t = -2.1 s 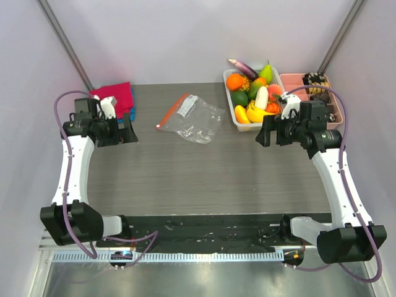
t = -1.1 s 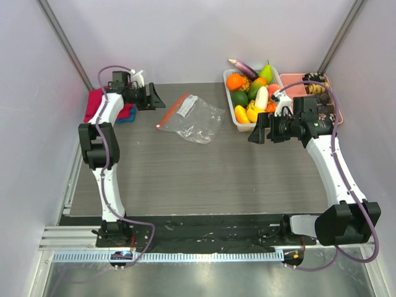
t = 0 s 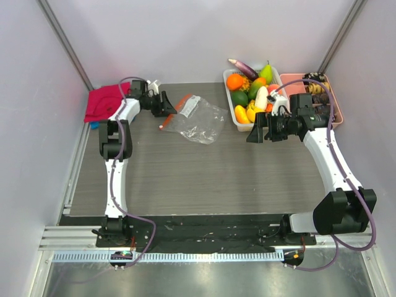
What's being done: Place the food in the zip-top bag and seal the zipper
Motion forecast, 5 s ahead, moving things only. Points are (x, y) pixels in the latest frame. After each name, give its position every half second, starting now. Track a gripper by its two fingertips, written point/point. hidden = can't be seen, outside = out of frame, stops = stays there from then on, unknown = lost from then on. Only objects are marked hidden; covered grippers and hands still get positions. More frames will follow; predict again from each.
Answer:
clear zip-top bag with orange zipper: (195, 119) (197, 115) (174, 106) (177, 131) (182, 134) (183, 136) stops
robot's left gripper: (172, 115)/(177, 113) (174, 105)/(175, 105) (176, 100)/(176, 100) (189, 139)/(189, 139) (196, 134)/(197, 134) (200, 136)/(200, 137) (188, 134)/(200, 136) (183, 125)/(197, 131) (184, 135)/(186, 136) (160, 131)/(161, 131) (163, 135)/(163, 135)
robot's right gripper: (248, 140)/(265, 138) (246, 126)/(261, 125) (229, 99)/(240, 105) (207, 124)/(216, 132) (202, 127)/(209, 133) (201, 124)/(206, 129) (203, 128)/(203, 128) (197, 129)/(197, 130) (197, 130)/(197, 130) (210, 131)/(210, 131) (207, 128)/(217, 122)

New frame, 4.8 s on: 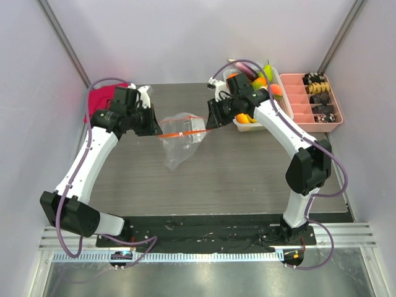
white radish with green leaves: hidden hidden (261, 100) (261, 100) (261, 100) (261, 100) (272, 63) (230, 81) (205, 107) (184, 127) (181, 135)
robot's left gripper: (161, 132)/(161, 132) (167, 138)/(168, 138) (172, 136)/(172, 136) (172, 135)/(172, 135) (172, 135)/(172, 135) (172, 135)/(172, 135) (171, 134)/(171, 134) (174, 134)/(174, 134) (177, 133)/(177, 133) stops
robot's right gripper: (208, 128)/(212, 126) (208, 127)/(222, 120) (256, 91)/(273, 92) (255, 91)/(271, 95) (253, 95)/(267, 99) (255, 96)/(265, 99) (267, 55)/(280, 58) (215, 78)/(226, 78) (182, 107)/(194, 104) (178, 122)/(190, 120) (176, 123)/(194, 121)

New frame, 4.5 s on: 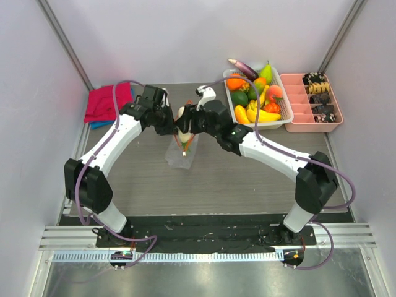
clear zip-top bag with orange zipper: (183, 136) (182, 137) (180, 137) (181, 135) (182, 135) (181, 135) (181, 136) (181, 135) (185, 134) (189, 133) (191, 133)
white radish with green leaves: (184, 127) (181, 135) (178, 143) (179, 145) (180, 144) (178, 144) (177, 144) (177, 143) (182, 143) (182, 145) (180, 146)
round orange fruit: (235, 82) (235, 82) (235, 82) (235, 82) (234, 82) (234, 81) (244, 71) (223, 85) (204, 114) (194, 134) (192, 139)
robot's left gripper: (178, 133)/(178, 132) (178, 132)/(179, 132) (180, 131)/(181, 131) (182, 128)/(182, 128) (182, 129)/(182, 129) (181, 130)/(181, 129) (180, 130)/(181, 130) (183, 128)/(183, 128) (186, 127)/(186, 127) (189, 125)/(189, 125) (190, 125)/(190, 125)
robot's right gripper: (177, 123)/(189, 120) (177, 123)/(194, 121) (224, 97)/(239, 97) (230, 84)/(247, 84) (229, 77)/(246, 77) (229, 81)/(240, 81) (238, 74)/(250, 74) (226, 82)/(236, 81) (191, 124)/(201, 119) (222, 102)/(235, 99) (249, 109)/(265, 102)

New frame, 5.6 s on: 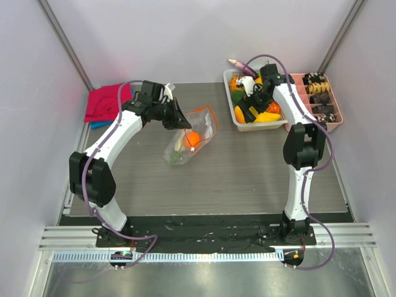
clear zip-top bag with orange zipper: (191, 134) (191, 134) (192, 135) (195, 137) (201, 144) stops
white radish with green leaves: (179, 146) (179, 146) (179, 146) (183, 149) (196, 157) (192, 157) (188, 154) stops
round orange fruit: (192, 140) (192, 140) (192, 140) (195, 142) (204, 146) (203, 149) (201, 150) (200, 150) (202, 152) (199, 152) (199, 150)
yellow banana bunch: (262, 113) (264, 113) (266, 102) (244, 68) (208, 102) (209, 114) (207, 128) (207, 128) (208, 130) (208, 128) (208, 124)
robot's left gripper: (190, 126)/(190, 126) (190, 126)/(190, 126) (191, 127)/(191, 127) (194, 128)/(194, 128) (197, 130)/(198, 129) (198, 131)/(198, 131) (198, 131)/(198, 131) (198, 131)/(199, 131) (199, 131)/(199, 131) (199, 126)/(199, 126) (197, 125)/(197, 125)
robot's right gripper: (246, 122)/(258, 110) (252, 118)/(257, 113) (254, 99)/(261, 96) (242, 64)/(245, 62) (207, 110)/(207, 102) (209, 114)/(210, 110) (205, 119)/(207, 121) (208, 113)/(211, 117) (208, 117)/(210, 123) (210, 111)/(212, 116) (206, 114)/(209, 115)

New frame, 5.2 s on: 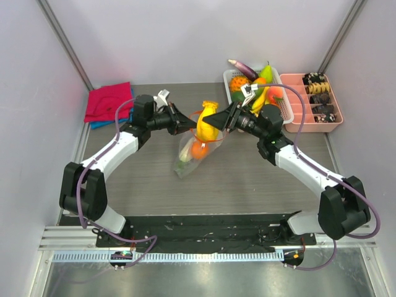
clear zip-top bag with orange zipper: (199, 145) (200, 137) (199, 138) (200, 139) (199, 142) (198, 143) (200, 136) (198, 147) stops
white radish with green leaves: (186, 155) (187, 147) (182, 147) (183, 145) (181, 145) (181, 147) (197, 142) (199, 164) (199, 169) stops
round orange fruit: (199, 149) (200, 144) (197, 144) (197, 143) (195, 144) (194, 146) hidden (205, 145) (207, 146) stops
yellow banana bunch: (207, 123) (208, 129) (207, 134) (205, 141) (203, 143) (203, 144) (207, 141) (203, 157) (201, 161) stops
robot's left gripper: (197, 125)/(197, 124) (198, 122)/(198, 122) (198, 123)/(198, 123) (198, 123)/(198, 123) (197, 126)/(197, 126) (194, 127)/(195, 127) (188, 127)/(188, 127) (178, 142)/(178, 142) (180, 144)/(181, 144) stops
robot's right gripper: (204, 119)/(208, 118) (204, 121)/(208, 122) (201, 120)/(213, 118) (215, 126)/(228, 124) (224, 137)/(224, 137) (224, 135)/(234, 139) (220, 133)/(220, 133) (211, 130)/(211, 130) (232, 100)/(243, 104) (236, 93)/(250, 91) (230, 97)/(244, 91)

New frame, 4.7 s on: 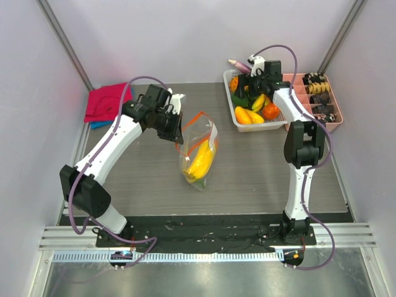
clear zip-top bag with orange zipper: (198, 150) (198, 150) (198, 150) (198, 150) (200, 150) (202, 152) (204, 154) (206, 157) stops
yellow banana bunch: (200, 161) (200, 161) (200, 161) (200, 161) (201, 161) (203, 162) (205, 163) (206, 166) stops
dark green avocado: (239, 98) (240, 99) (242, 99) (242, 99) (241, 78) (225, 98) (210, 138) (208, 160) (200, 170) stops
robot's left gripper: (182, 142)/(183, 142) (183, 142)/(183, 142) (183, 142)/(183, 143) (183, 143)/(183, 143) (184, 142)/(184, 143) (191, 143)/(191, 143) (196, 147)/(196, 147) stops
robot's right gripper: (234, 94)/(249, 90) (230, 98)/(244, 93) (237, 99)/(249, 95) (236, 103)/(246, 100) (241, 81)/(251, 77) (213, 116)/(217, 103) (213, 145)/(209, 127) (212, 150)/(205, 126) (235, 95)/(247, 82) (263, 99)/(280, 91) (263, 98)/(279, 87)

